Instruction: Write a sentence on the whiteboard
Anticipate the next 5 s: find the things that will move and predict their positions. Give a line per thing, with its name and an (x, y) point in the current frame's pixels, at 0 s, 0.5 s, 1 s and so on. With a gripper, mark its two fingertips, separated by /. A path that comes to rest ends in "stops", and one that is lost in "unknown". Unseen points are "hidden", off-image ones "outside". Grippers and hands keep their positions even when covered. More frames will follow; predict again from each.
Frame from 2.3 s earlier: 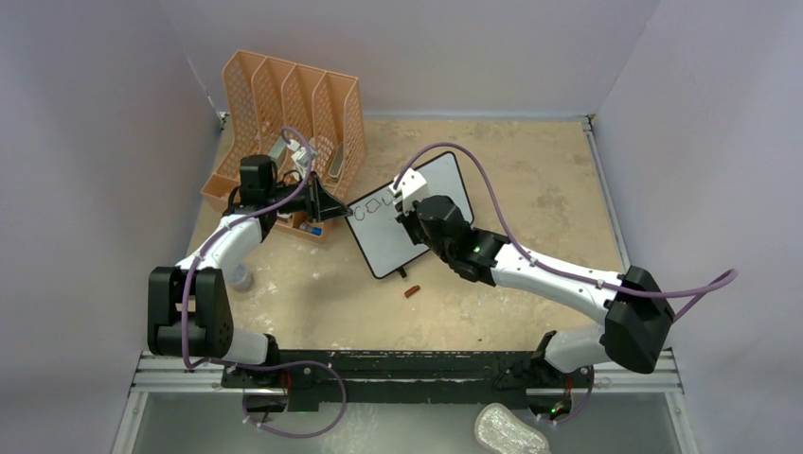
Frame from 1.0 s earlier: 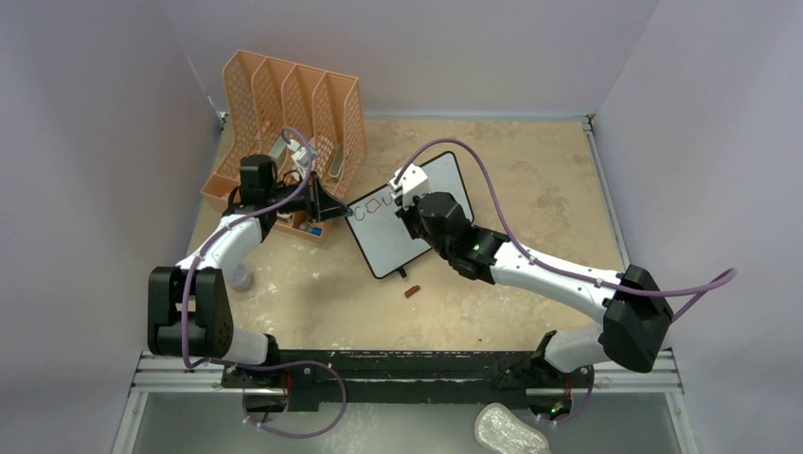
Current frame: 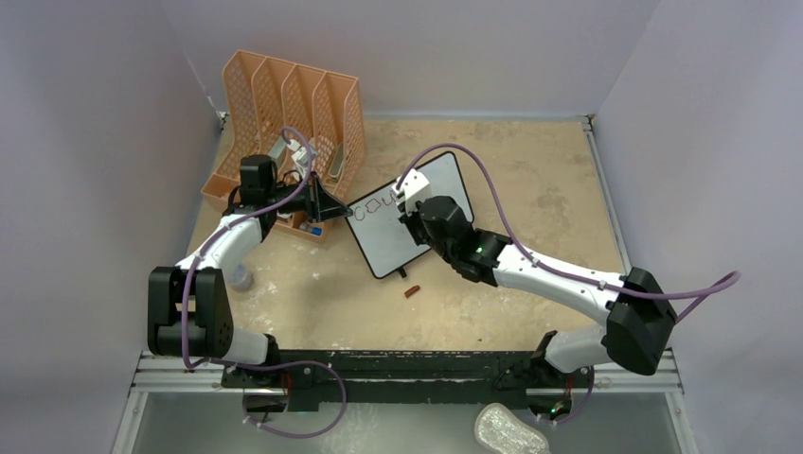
white marker: (401, 206) (406, 206) (416, 198) (412, 201) stops

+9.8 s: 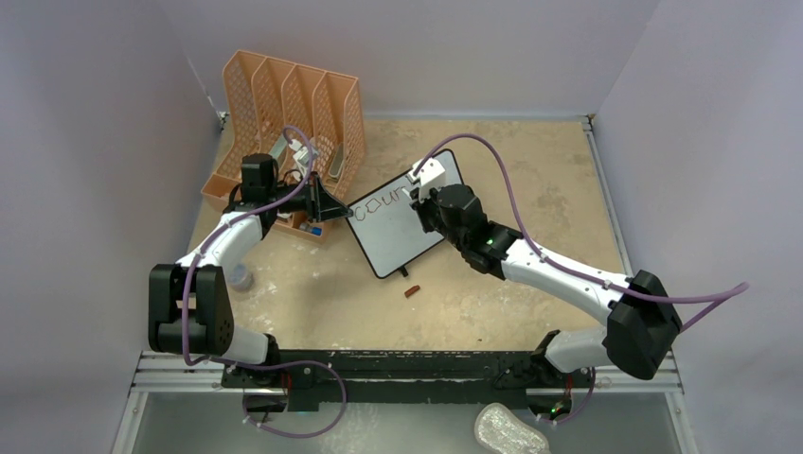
white marker: (413, 196) (412, 199) (413, 201) (417, 200) (420, 196) (419, 193) (419, 193) (421, 195) (423, 196) (429, 193) (431, 191)
robot's right gripper: (414, 201)/(416, 199) (414, 205)/(416, 203) (415, 206)/(417, 205) (422, 205)/(424, 203) (422, 202)/(425, 200) (420, 197)/(422, 196) (420, 197)/(422, 196) (421, 200)/(424, 198) (425, 203)/(428, 201) (431, 197)/(433, 196) (432, 195)/(434, 194)

